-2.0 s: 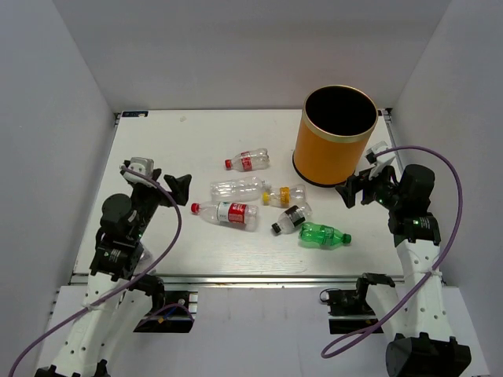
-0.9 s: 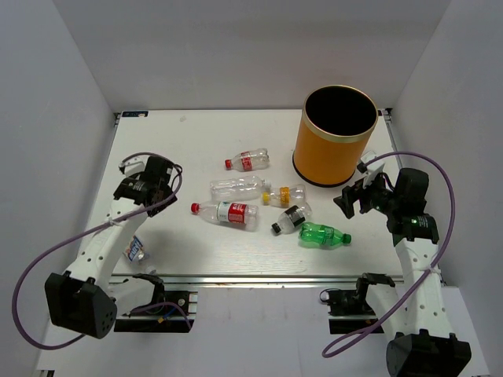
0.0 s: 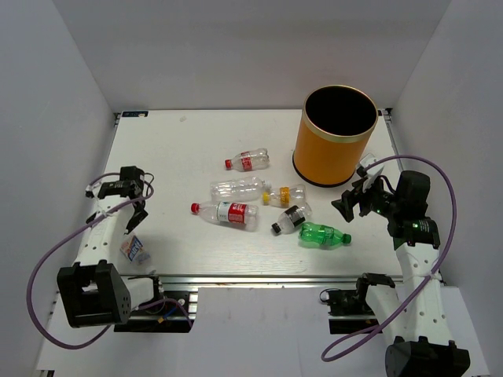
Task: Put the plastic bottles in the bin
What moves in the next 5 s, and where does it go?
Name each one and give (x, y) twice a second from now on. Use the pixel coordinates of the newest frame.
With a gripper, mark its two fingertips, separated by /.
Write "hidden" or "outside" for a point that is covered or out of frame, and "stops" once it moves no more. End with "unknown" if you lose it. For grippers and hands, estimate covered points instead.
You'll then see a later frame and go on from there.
clear bottle with blue and orange label: (138, 252) (138, 252) (144, 242) (157, 197) (198, 127) (279, 106) (314, 98) (327, 99) (339, 122) hidden hidden
robot's left gripper: (110, 246)/(131, 227) (116, 253)/(135, 235) (131, 250)/(143, 238) (150, 185)/(164, 176) (196, 115)/(205, 117) (284, 103)/(295, 108) (318, 86)/(327, 91) (328, 92)/(337, 96) (307, 92)/(328, 97) (229, 154)/(255, 158) (202, 200)/(229, 193)
robot's right gripper: (332, 201)/(352, 184) (332, 202)/(351, 185) (332, 202)/(352, 184) (335, 202)/(344, 191) (334, 205)/(345, 192) (339, 200)/(352, 189) (339, 203)/(352, 192) (337, 205)/(351, 193) (332, 216)/(346, 194) (318, 248)/(321, 225) (315, 246)/(316, 229)

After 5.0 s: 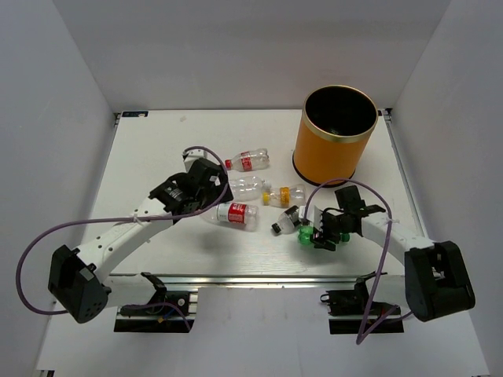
green bottle: (322, 236) (336, 166) (340, 109) (340, 112) hidden hidden hidden hidden hidden hidden hidden
large bottle with red cap and red label: (226, 213) (227, 214) (225, 215) (226, 216) (226, 216) (225, 216) (225, 213) (223, 221) (228, 226) (270, 175) (321, 120)
robot's left gripper: (202, 200)/(229, 193) (211, 223)/(235, 213) (221, 227)/(245, 218) (219, 228)/(242, 217) (231, 221)/(257, 217) (229, 193)/(247, 212) (226, 192)/(240, 212) (227, 209)/(237, 227) (234, 214)/(241, 228) (269, 172)/(278, 189) (319, 110)/(331, 128)
robot's right gripper: (315, 246)/(316, 229) (326, 180)/(337, 160) (333, 106)/(351, 93) (327, 108)/(350, 93) (330, 126)/(351, 106) (321, 205)/(328, 181) (321, 229)/(327, 202) (320, 231)/(325, 205) (320, 238)/(324, 211) (325, 221)/(325, 221) (324, 225)/(324, 225)

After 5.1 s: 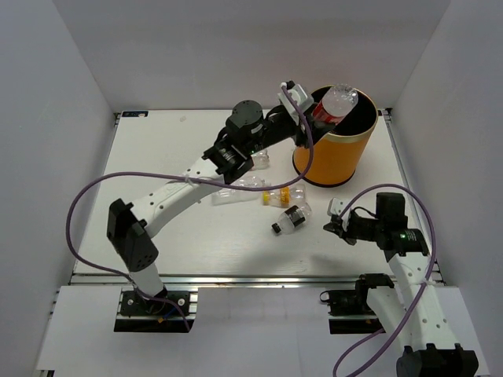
large bottle with red cap and red label: (330, 110) (344, 93) (337, 126) (331, 135) (331, 135) (331, 135) (331, 135) hidden hidden hidden hidden
small bottle with black cap and black label: (292, 218) (292, 218) (292, 218) (292, 218) (292, 219) (294, 217) (300, 200) (320, 118) (335, 125) (336, 129) (336, 130)
robot's left gripper: (323, 106)/(335, 123) (339, 83)/(352, 98) (319, 91)/(340, 106) (243, 111)/(271, 125) (207, 171)/(235, 179) (207, 172)/(234, 183) (218, 186)/(238, 204) (220, 185)/(235, 206) (224, 176)/(237, 198) (231, 181)/(238, 195) (238, 187)/(245, 201)
robot's right gripper: (324, 227)/(324, 227) (323, 229)/(323, 229) (321, 238)/(326, 218) (314, 243)/(308, 218) (300, 228)/(291, 207) (299, 225)/(291, 210) (306, 218)/(301, 200) (319, 124)/(334, 107) (329, 119)/(351, 102) (330, 159)/(351, 139) (331, 197)/(337, 190)

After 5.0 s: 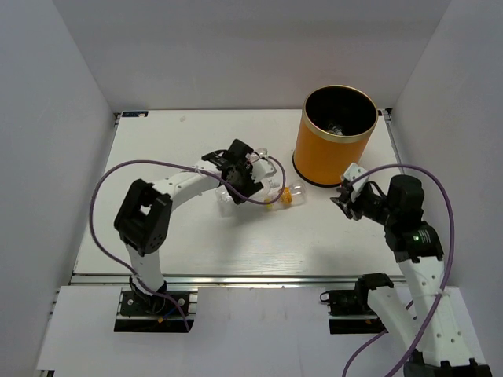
clear unlabelled bottle with white and blue cap: (245, 194) (285, 116) (318, 90) (328, 87) (332, 102) (350, 112) (333, 119) stops
small bottle with yellow cap and orange label: (285, 196) (285, 196) (285, 196) (285, 196) (285, 196) (285, 196) (285, 197) (286, 192) (287, 170) (319, 99) (327, 120)
robot's left gripper: (238, 187)/(245, 201) (274, 117)/(285, 133) (316, 93)/(324, 106) (326, 90)/(336, 99) (311, 109)/(323, 118) (222, 143)/(248, 153) (201, 171)/(227, 180) (202, 169)/(227, 181) (201, 170)/(225, 182) (221, 163)/(241, 180) (234, 164)/(249, 183)
robot's right gripper: (331, 197)/(337, 190) (327, 214)/(327, 214) (323, 220)/(323, 220) (323, 222)/(324, 221) (318, 233)/(325, 212) (301, 231)/(296, 207) (283, 202)/(277, 180) (287, 202)/(281, 187) (283, 181)/(282, 161) (312, 101)/(327, 85) (328, 129)/(347, 110)

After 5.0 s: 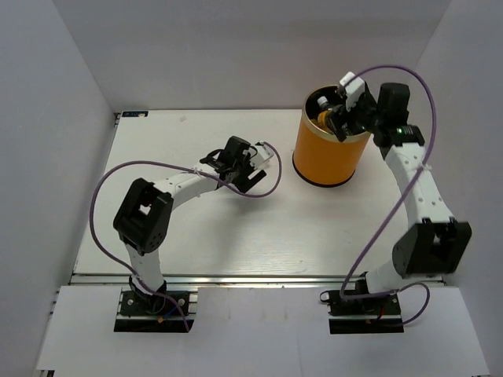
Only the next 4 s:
small bottle with red cap and red label: (250, 160) (262, 153) (260, 145) (256, 115) (291, 84) (323, 93) (328, 107) (325, 115) (324, 119)
robot's left gripper: (234, 164)/(248, 184) (247, 149)/(259, 168) (248, 155)/(254, 166) (256, 96)/(269, 108) (304, 86)/(313, 99) (333, 80)/(339, 92) (326, 94)/(342, 105) (276, 73)/(301, 87) (222, 166)/(245, 181)
robot's right gripper: (328, 125)/(347, 106) (320, 199)/(335, 173) (319, 210)/(333, 184) (334, 192)/(334, 192) (332, 200)/(332, 200) (328, 206)/(328, 206) (326, 209)/(330, 204) (323, 215)/(334, 198) (321, 209)/(340, 189)

